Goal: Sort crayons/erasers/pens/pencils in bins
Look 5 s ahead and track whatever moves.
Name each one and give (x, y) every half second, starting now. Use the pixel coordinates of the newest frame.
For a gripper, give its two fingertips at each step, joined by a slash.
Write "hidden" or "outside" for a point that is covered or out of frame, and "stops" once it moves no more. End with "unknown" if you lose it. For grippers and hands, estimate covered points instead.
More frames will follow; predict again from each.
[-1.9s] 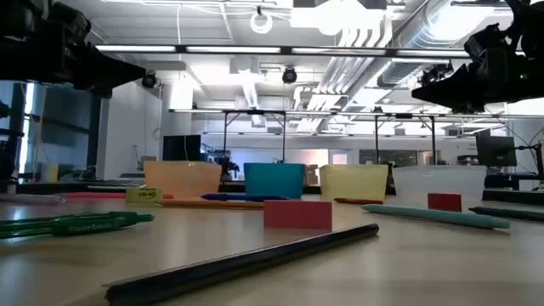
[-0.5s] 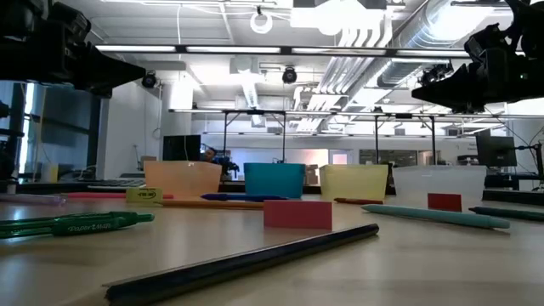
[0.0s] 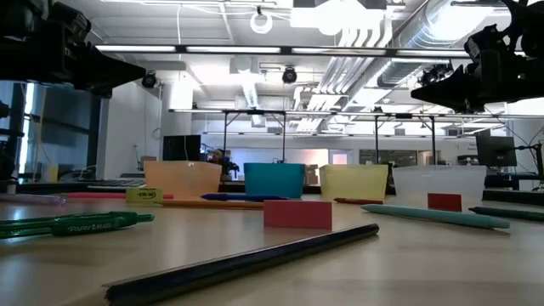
small red eraser: (445, 202) (445, 202) (445, 202) (445, 202) (445, 202) (445, 202) (445, 202) (441, 202) (378, 152) (299, 108) (268, 136)
robot's right gripper: (411, 97)/(411, 97) (410, 96)/(410, 96) (413, 56)/(413, 56) (391, 83)/(391, 83) (396, 113)/(396, 113) (438, 154)/(443, 155) (446, 190)/(461, 188) (445, 212)/(452, 211) (389, 160)/(390, 160) (289, 97)/(290, 97) (266, 143)/(267, 143)

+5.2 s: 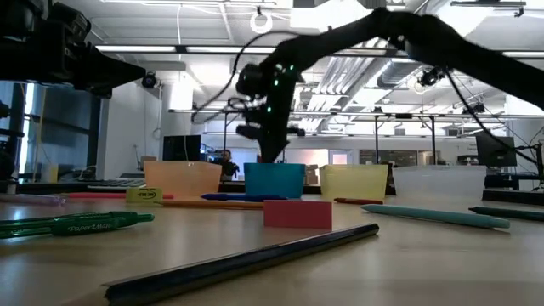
robot's left gripper: (146, 73)/(146, 73) (146, 73)/(146, 73) (146, 73)/(146, 73) (146, 73)/(146, 73) (146, 73)/(146, 73) (146, 73)/(146, 73) (146, 73)/(146, 73) (146, 73)/(146, 73) (146, 73)/(146, 73) (145, 72)/(145, 72) (145, 61)/(145, 61)
robot's right gripper: (267, 166)/(268, 166) (271, 181)/(272, 181) (272, 182)/(275, 181) (271, 177)/(279, 176) (247, 134)/(247, 133) (237, 128)/(237, 128) (234, 149)/(234, 149) (238, 124)/(238, 124) (279, 101)/(279, 101) (309, 82)/(309, 82) (324, 88)/(324, 88)

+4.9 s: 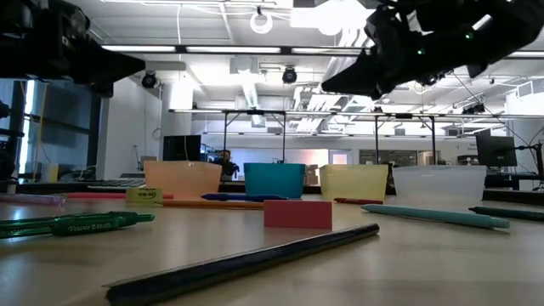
pink pencil: (116, 196) (116, 196) (116, 196) (116, 196) (116, 196) (116, 196) (116, 196) (116, 196) (151, 185) (167, 184) (182, 192)
robot's left gripper: (145, 65)/(145, 65) (146, 53)/(146, 53) (156, 89)/(156, 89) (156, 129)/(156, 129) (150, 168)/(149, 168) (155, 179)/(152, 182) (147, 196)/(144, 198) (146, 197)/(145, 197) (179, 174)/(179, 174) (197, 164)/(197, 164) (185, 168)/(185, 168)
robot's right gripper: (322, 88)/(322, 88) (328, 82)/(328, 82) (329, 81)/(329, 81) (329, 70)/(329, 70) (329, 71)/(329, 71) (329, 71)/(329, 71) (329, 71)/(329, 71) (329, 71)/(329, 71) (321, 94)/(321, 94) (262, 148)/(266, 151) (223, 175)/(236, 179)

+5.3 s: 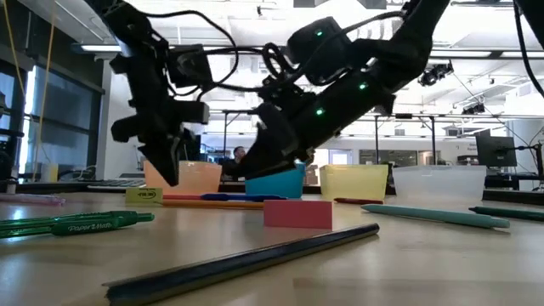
pink pencil: (193, 197) (193, 197) (193, 197) (193, 197) (195, 198) (198, 198) (200, 198) stops
robot's left gripper: (175, 183)/(175, 183) (159, 186)/(155, 188) (143, 197)/(139, 198) (143, 202)/(143, 202) (158, 192)/(158, 192) (165, 200)/(165, 200) (168, 199)/(168, 199) (167, 199)/(165, 201) (163, 202)/(163, 202) (173, 197)/(173, 197) (177, 194)/(177, 194)
robot's right gripper: (237, 173)/(247, 175) (237, 168)/(247, 170) (237, 168)/(246, 170) (241, 173)/(250, 174) (242, 166)/(254, 170) (249, 172)/(261, 176) (250, 174)/(262, 177) (249, 174)/(261, 176) (251, 177)/(262, 179) (254, 181)/(264, 180) (261, 176)/(270, 172)

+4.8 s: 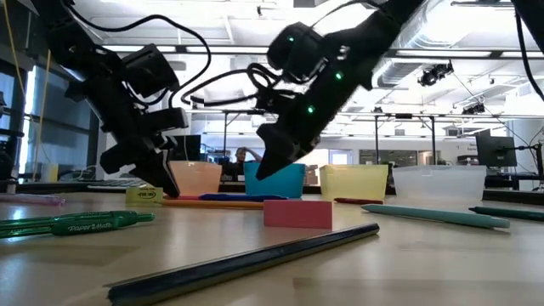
pink pencil: (204, 198) (204, 198) (204, 198) (205, 198) (206, 198) (209, 198) (212, 198) (214, 197) (214, 190) (211, 185) (210, 184)
robot's left gripper: (177, 194)/(177, 194) (177, 194)/(177, 194) (177, 193)/(177, 193) (177, 193)/(177, 193) (178, 193)/(178, 193) (181, 191)/(181, 191) (185, 188)/(185, 188) (184, 186)/(182, 188) (181, 164)/(178, 168) (178, 175)/(173, 182) (177, 182)/(174, 186)
robot's right gripper: (259, 176)/(268, 172) (269, 182)/(278, 178) (281, 195)/(282, 194) (279, 201)/(279, 201) (273, 199)/(273, 199) (261, 190)/(265, 189) (265, 199)/(268, 197) (264, 203)/(264, 203) (260, 194)/(260, 194) (253, 187)/(253, 187) (253, 186)/(253, 186)

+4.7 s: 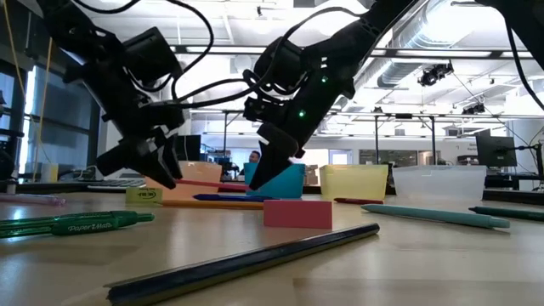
pink pencil: (210, 184) (211, 184) (229, 164) (248, 136) (271, 77) (282, 32) (283, 14) (284, 6) stops
robot's left gripper: (180, 178)/(175, 185) (175, 185)/(175, 186) (180, 182)/(180, 183) (211, 160)/(211, 160) (247, 104)/(247, 104) (262, 77)/(262, 77) (263, 62)/(263, 62) (263, 60)/(263, 59) (270, 47)/(270, 47) stops
robot's right gripper: (253, 186)/(253, 186) (253, 185)/(253, 185) (268, 150)/(272, 150) (307, 122)/(308, 122) (336, 91)/(336, 91) (328, 5)/(327, 16) outside outside/(302, 0) outside outside outside

